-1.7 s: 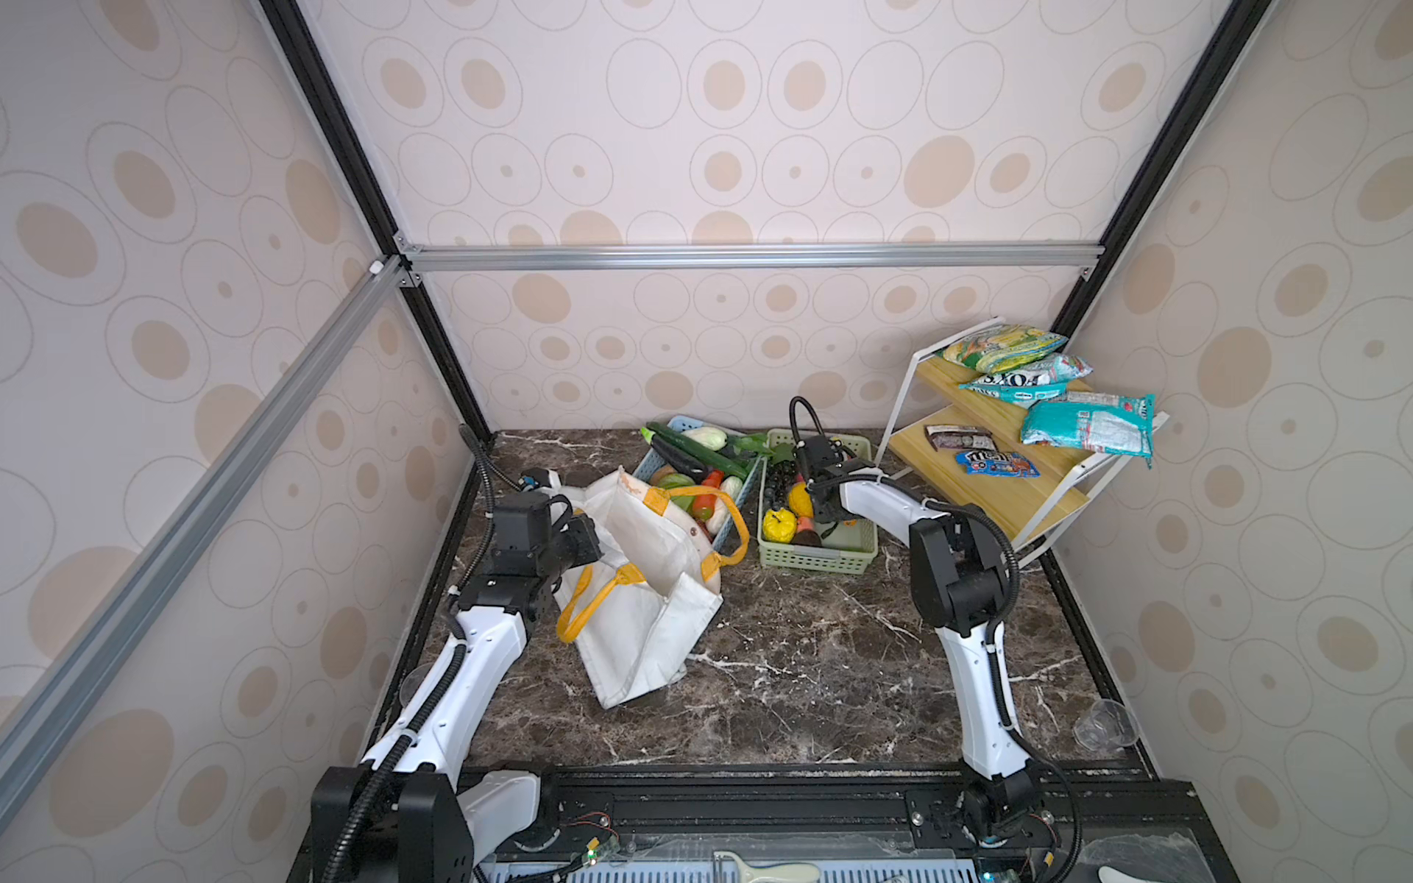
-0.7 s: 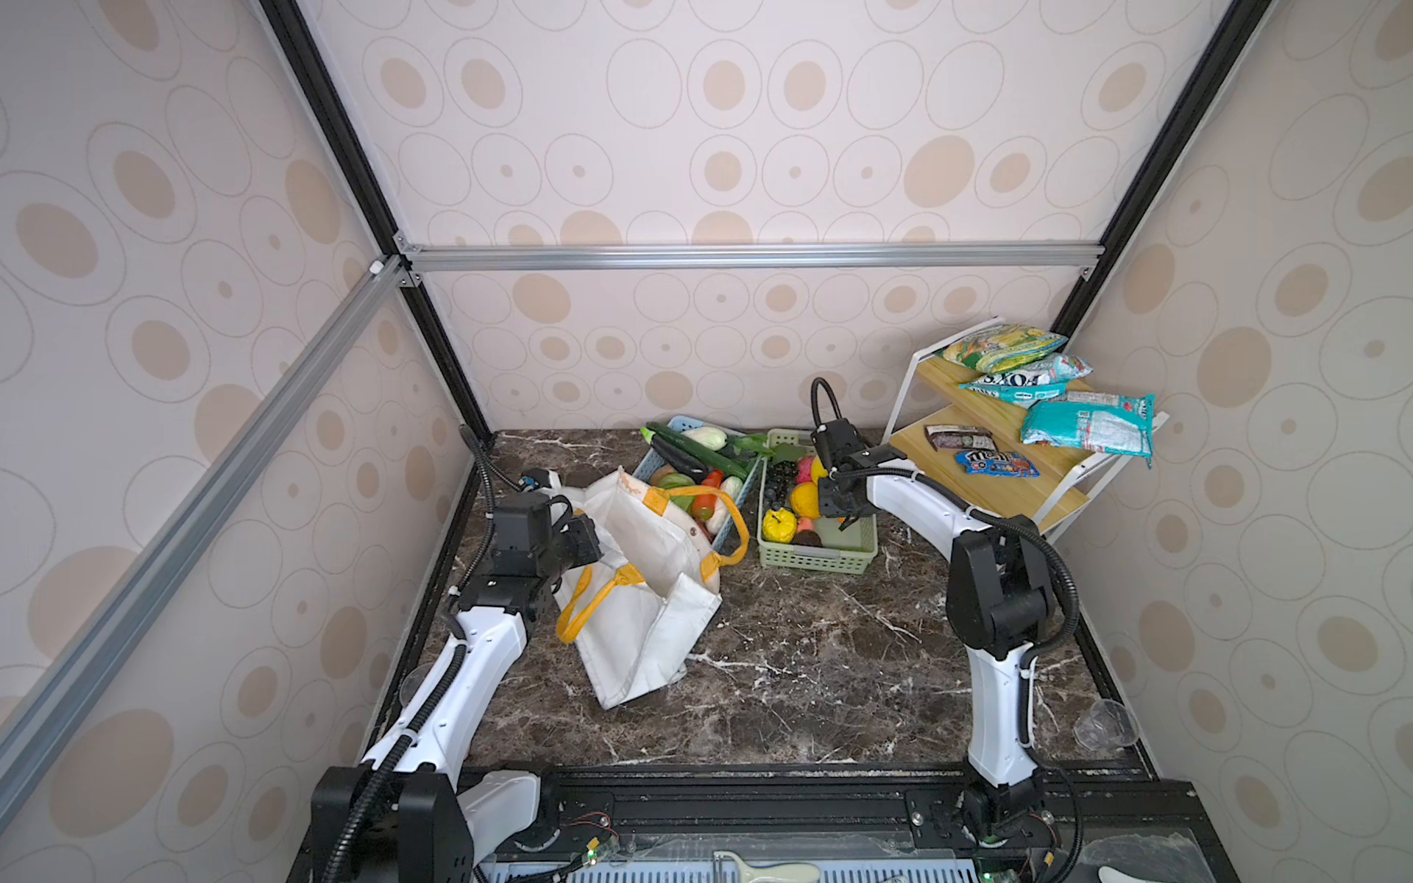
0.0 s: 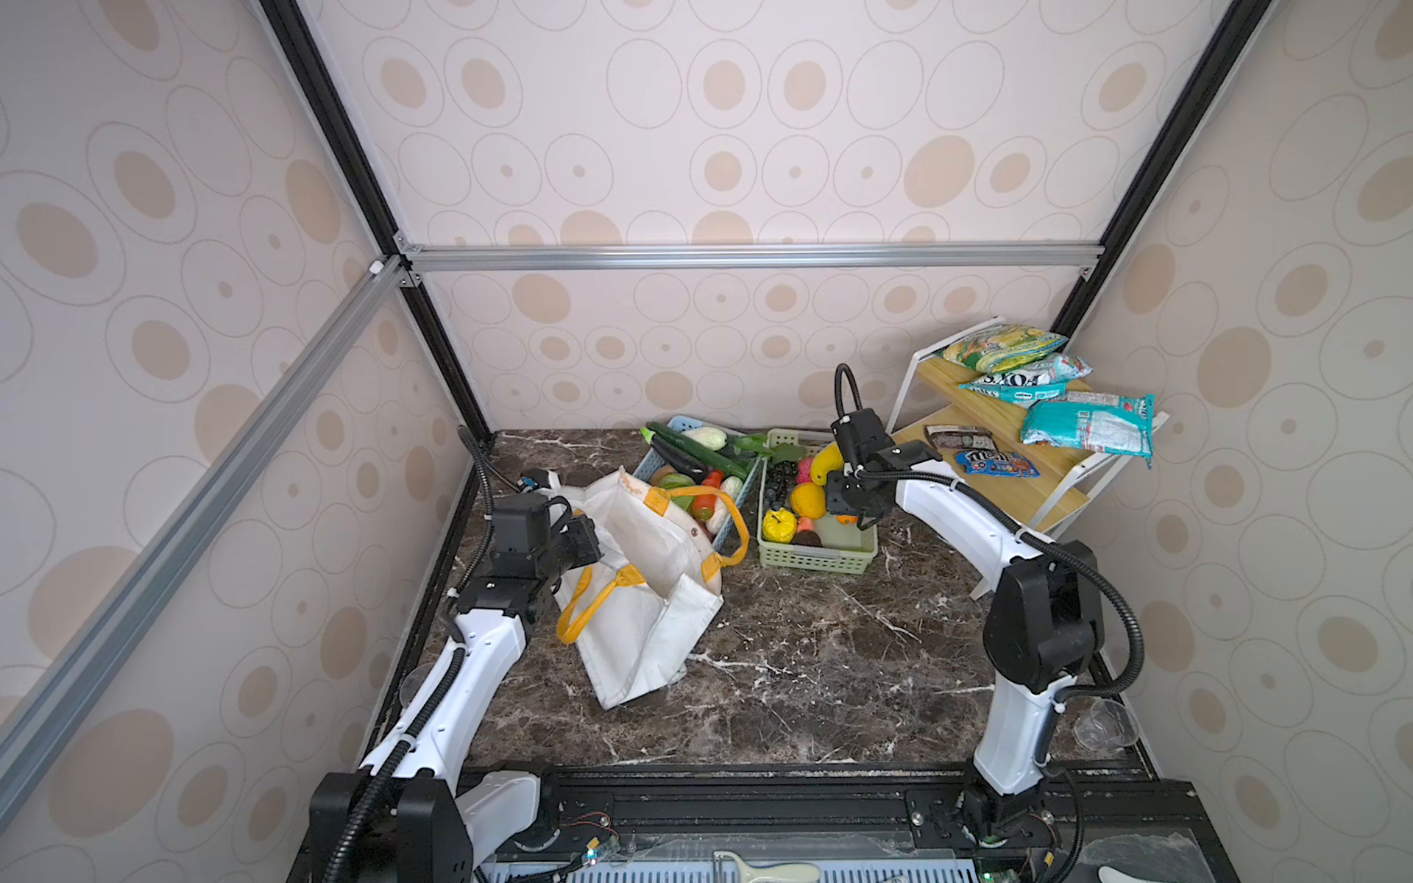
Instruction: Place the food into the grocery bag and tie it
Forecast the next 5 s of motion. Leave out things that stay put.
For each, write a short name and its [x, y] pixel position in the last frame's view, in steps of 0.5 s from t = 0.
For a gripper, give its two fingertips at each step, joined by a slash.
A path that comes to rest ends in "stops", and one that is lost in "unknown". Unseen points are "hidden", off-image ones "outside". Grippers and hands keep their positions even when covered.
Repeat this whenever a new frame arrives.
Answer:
green and orange mango: [841, 499] [830, 486] [771, 480] [701, 500] [662, 532] [650, 555] [652, 566] stops
right gripper: [830, 506]/[861, 512] [816, 493]/[842, 503] [767, 496]/[786, 491] [702, 521]/[720, 504] [663, 549]/[682, 530] [648, 567]/[668, 544] [669, 549]/[690, 526] [726, 539]/[744, 520] [749, 549]/[764, 532] [743, 545]/[758, 528] [745, 535]/[760, 517]

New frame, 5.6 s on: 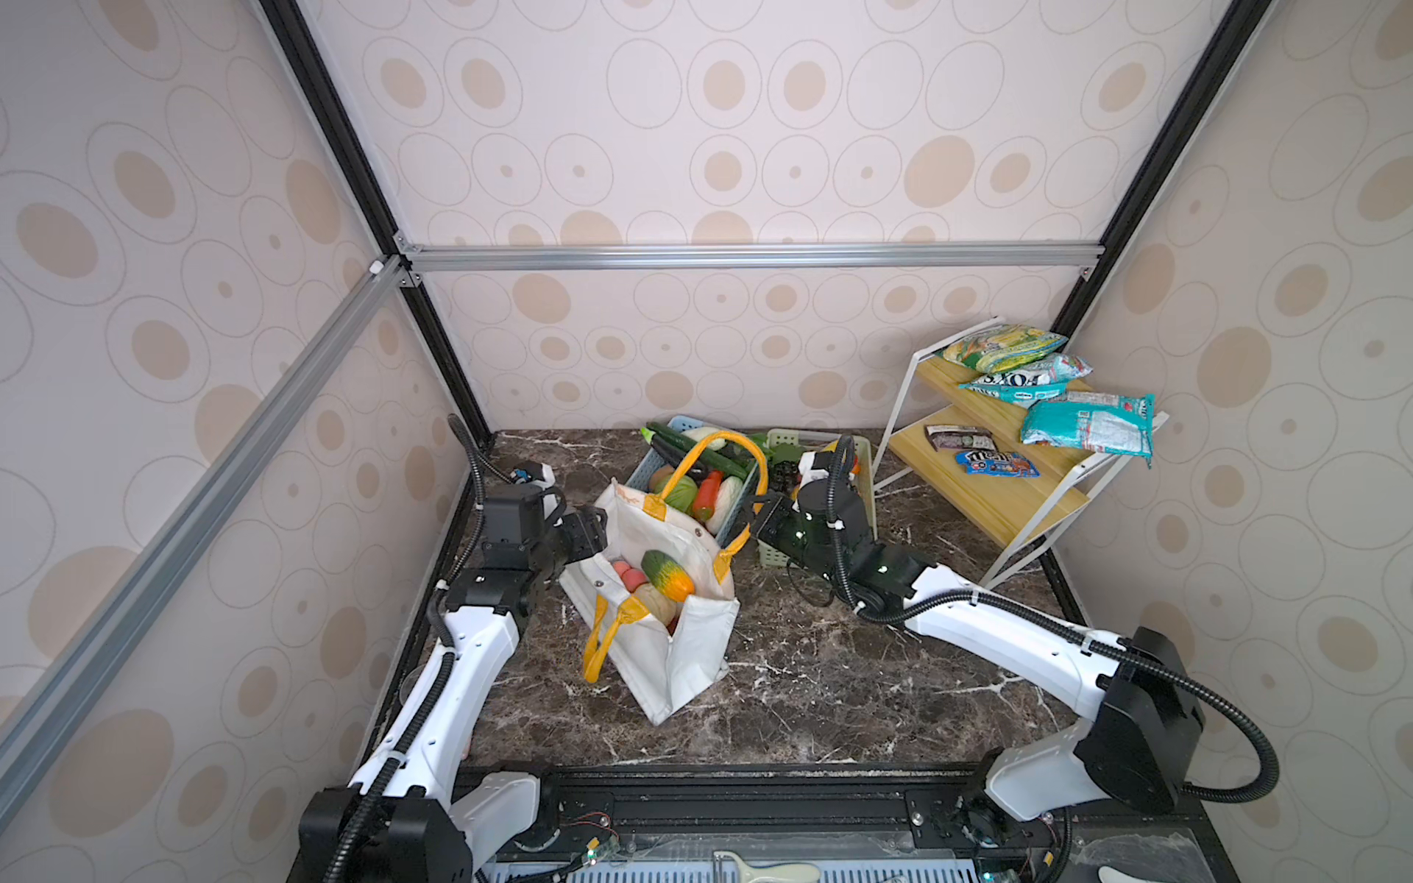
left gripper: [605, 512]/[609, 543] [545, 523]/[561, 556] [567, 592]/[583, 618] [585, 604]/[597, 628] [601, 621]/[603, 628] [569, 571]/[572, 579] [540, 516]/[546, 525] [555, 483]/[560, 490] [578, 467]/[582, 473] [602, 454]/[610, 472] [639, 425]/[650, 457]
right gripper: [748, 523]/[762, 503] [744, 530]/[759, 506] [744, 530]/[759, 506] [743, 527]/[757, 503] [741, 520]/[751, 503] [722, 510]/[729, 500] [684, 508]/[689, 502] [651, 527]/[657, 519] [634, 545]/[640, 529] [640, 547]/[645, 522] [652, 537]/[654, 513]

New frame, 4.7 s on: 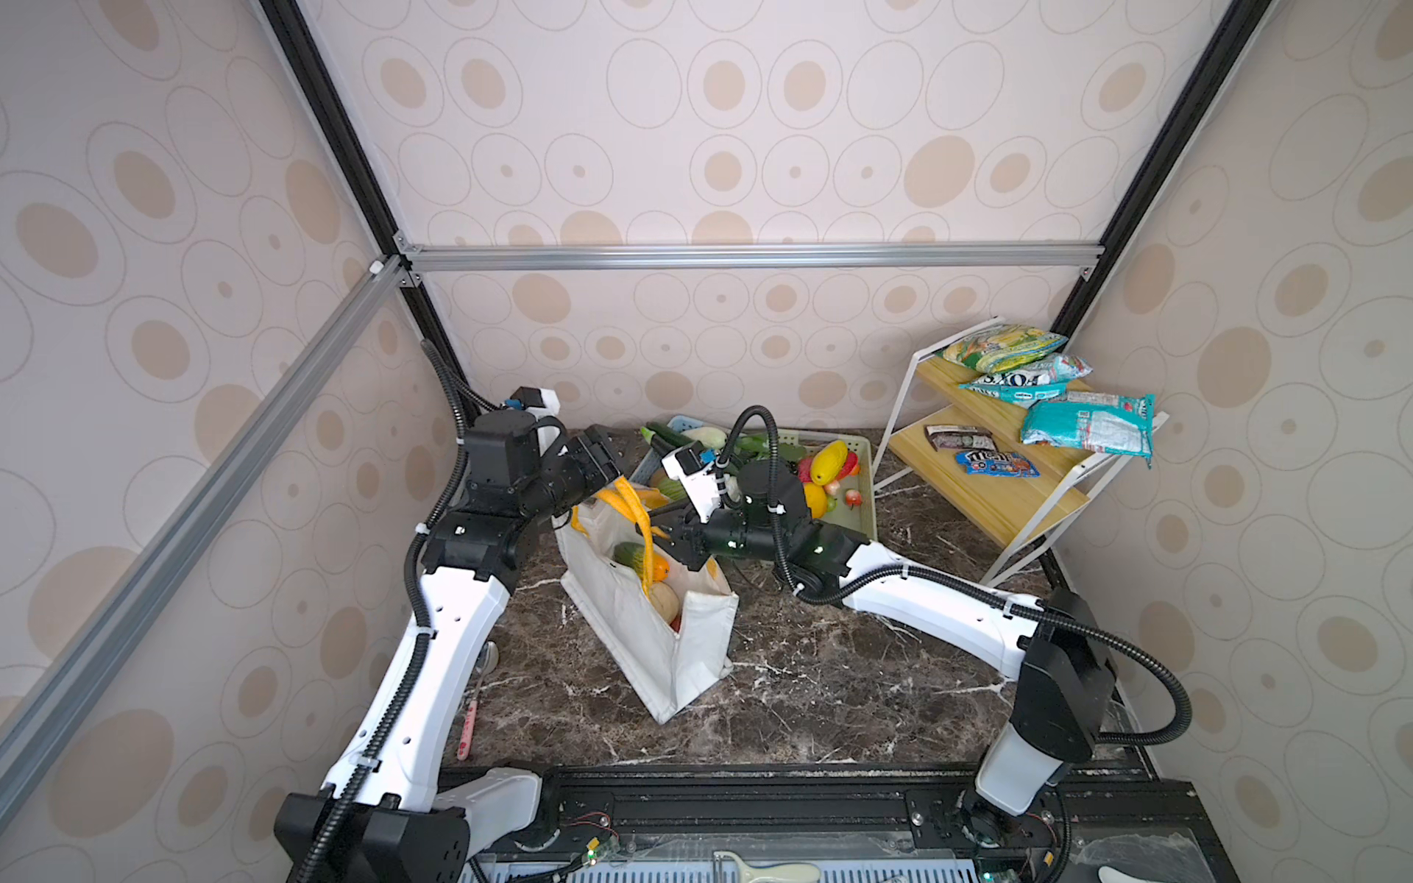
left gripper: [609, 439]/[623, 470] [658, 415]/[669, 448] [673, 424]/[680, 448] [677, 424]/[681, 451] [687, 435]/[687, 464] [671, 446]/[673, 477] [654, 448]/[658, 481] [669, 455]/[671, 483] [665, 453]/[667, 481] [651, 487]/[654, 513] [650, 483]/[655, 507]
right gripper: [647, 541]/[649, 517] [656, 534]/[658, 510] [662, 528]/[667, 508] [670, 523]/[675, 504] [676, 519]/[682, 501] [684, 517]/[689, 499] [676, 510]/[682, 499] [682, 508]/[687, 494] [687, 510]/[691, 494] [684, 512]/[688, 496] [672, 520]/[676, 502]

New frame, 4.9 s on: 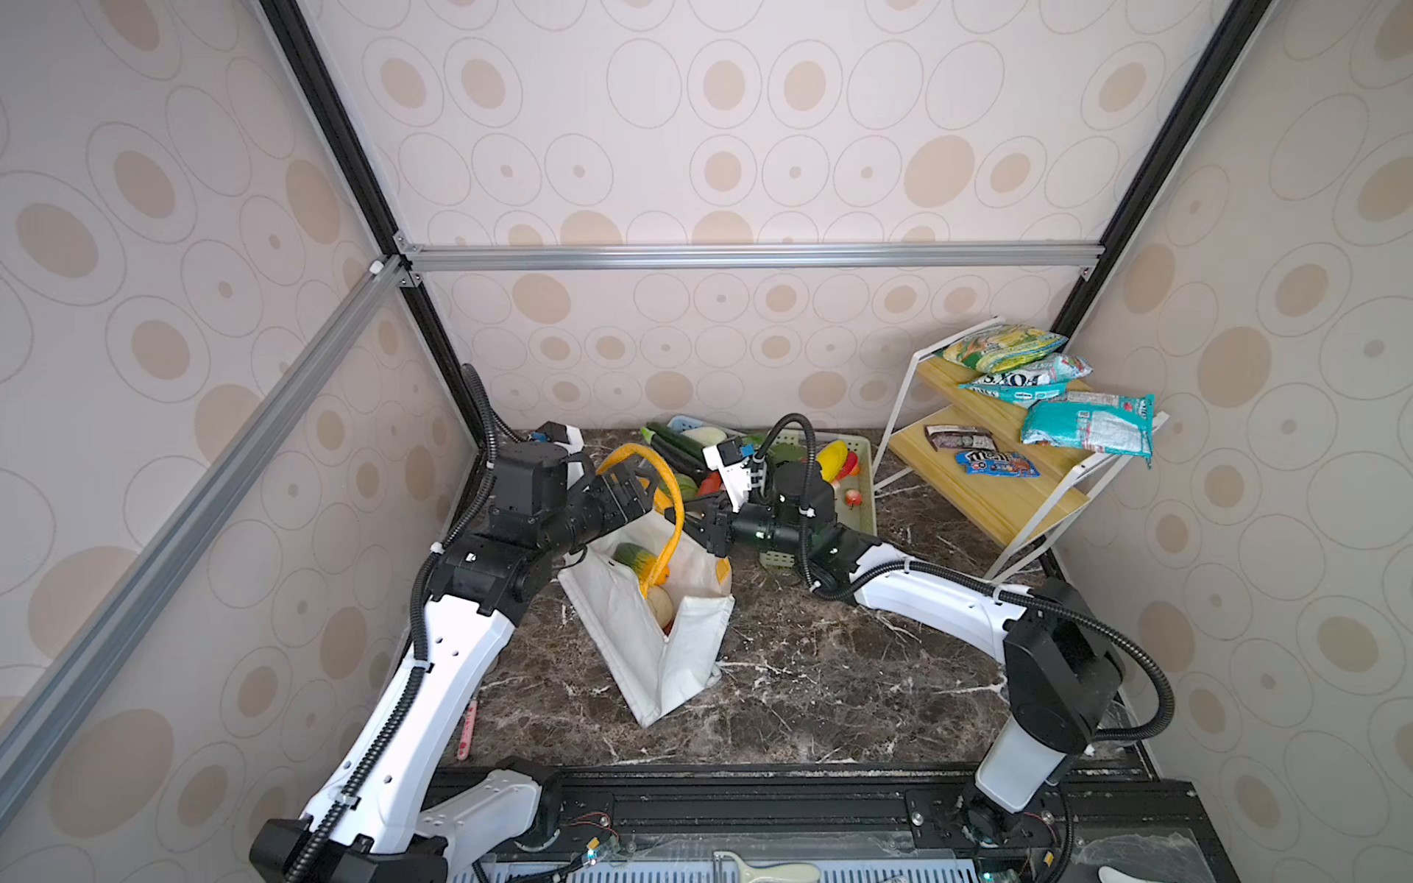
white grocery bag with yellow handles: [647, 592] [645, 594] [645, 594] [645, 594] [646, 594] [647, 594] [649, 594] [651, 606] [639, 615] [644, 618] [662, 625]
green and orange mango: [642, 563] [640, 563] [638, 565] [638, 565] [638, 565] [638, 565] [640, 565] [650, 578] [653, 589] [658, 591] [671, 596]
right gripper: [673, 519]/[678, 501] [667, 525]/[671, 506] [661, 533]/[666, 513] [667, 533]/[670, 515] [675, 532]/[677, 516] [676, 536]/[676, 520] [673, 541]/[671, 525] [680, 555]/[673, 537] [664, 558]/[657, 534] [660, 561]/[643, 538] [667, 570]/[649, 547]

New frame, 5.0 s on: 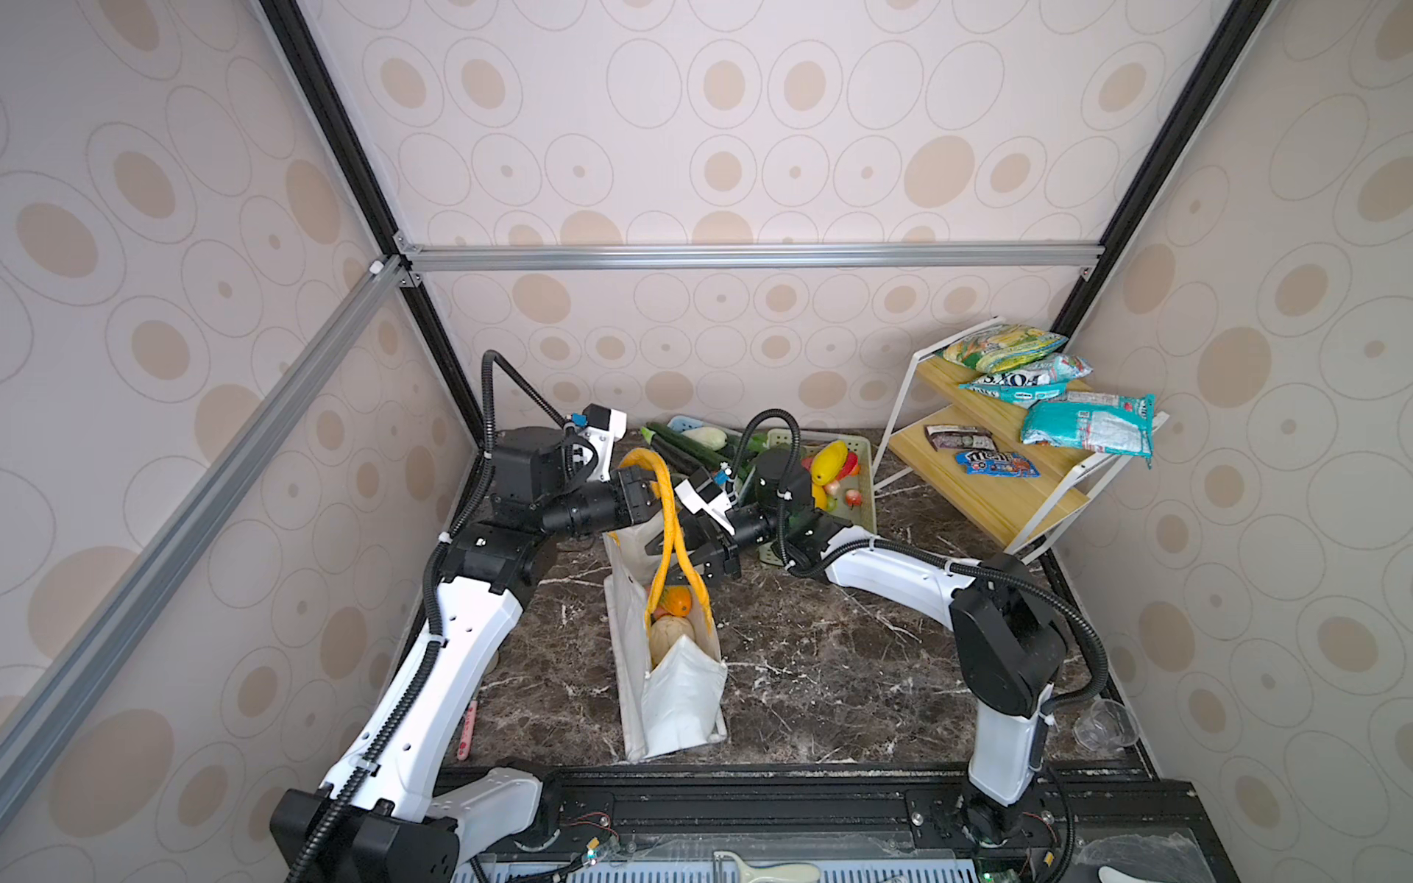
white grocery bag with yellow handles: [662, 625] [658, 623] [640, 624] [627, 623] [626, 620] [658, 593] [665, 585] [658, 598] [656, 603] [639, 598] [624, 592]
left gripper: [662, 494]/[662, 503] [664, 491]/[664, 500] [658, 486]/[658, 495] [649, 488]/[649, 497] [631, 501]/[631, 510] [625, 522]/[625, 531] [612, 543]/[612, 552] [587, 556]/[587, 565] [572, 556]/[572, 565] [562, 549]/[562, 558] [550, 542]/[552, 555]
right gripper: [667, 570]/[649, 547] [676, 576]/[662, 553] [666, 564]/[660, 547] [650, 557]/[647, 543] [654, 552]/[653, 542] [708, 548]/[710, 540] [726, 545]/[729, 536] [737, 556]/[740, 547] [735, 565]/[737, 556] [726, 559]/[729, 549] [720, 565]/[732, 544]

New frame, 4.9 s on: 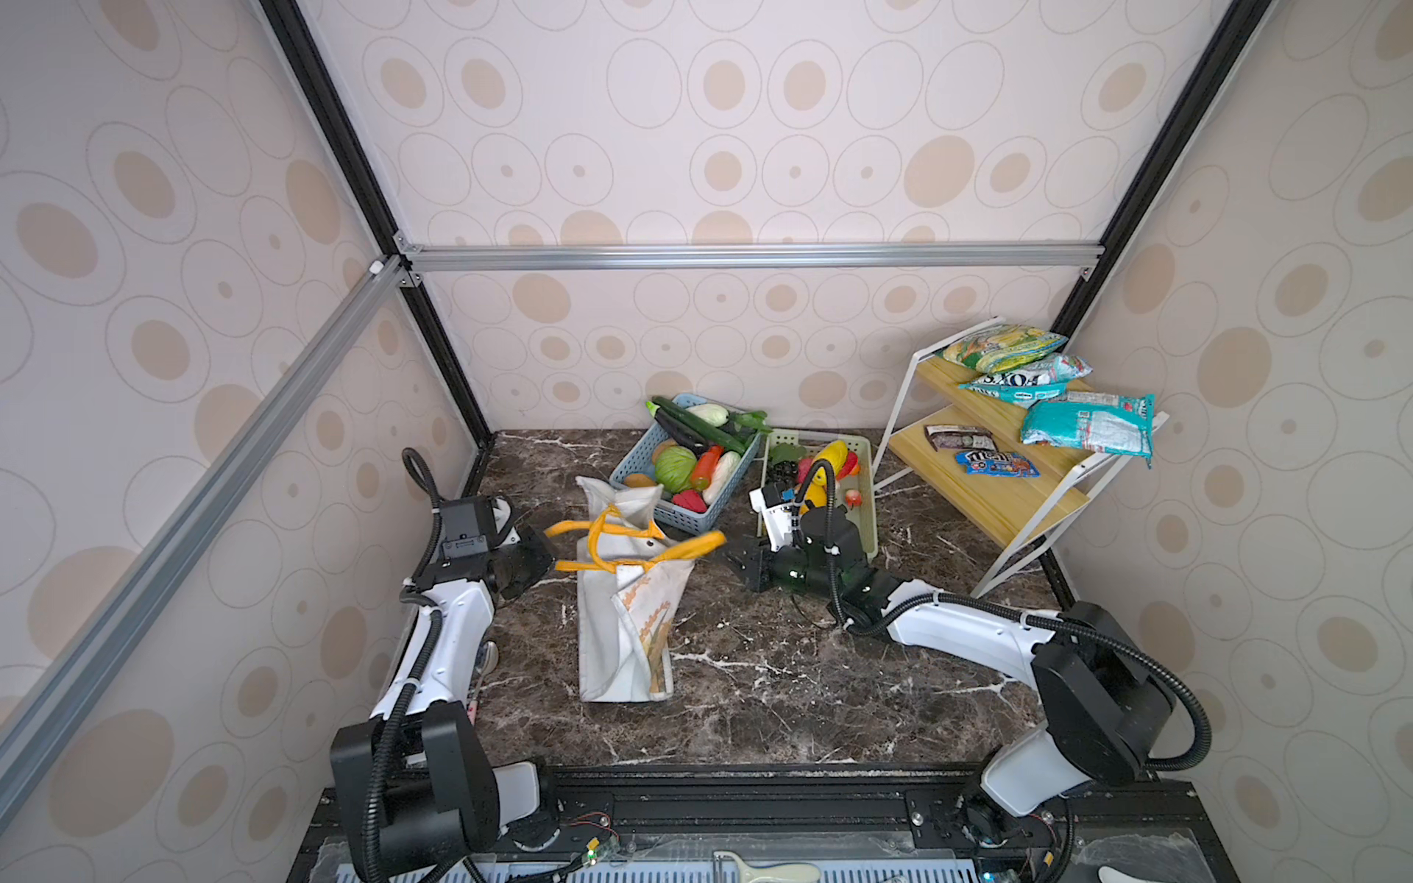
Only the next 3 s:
white grocery bag with yellow handles: [629, 594] [601, 583] [601, 583] [601, 583] [603, 582] stops
left gripper: [554, 545]/[554, 554] [529, 527]/[542, 557] [524, 516]/[541, 549] [517, 510]/[538, 543] [538, 538]/[558, 567] [562, 565]/[587, 584] [565, 581]/[592, 589]
right gripper: [720, 565]/[731, 545] [721, 562]/[739, 540] [713, 558]/[731, 538] [727, 551]/[742, 529] [832, 538]/[841, 514] [888, 561]/[899, 539] [896, 585]/[907, 565]

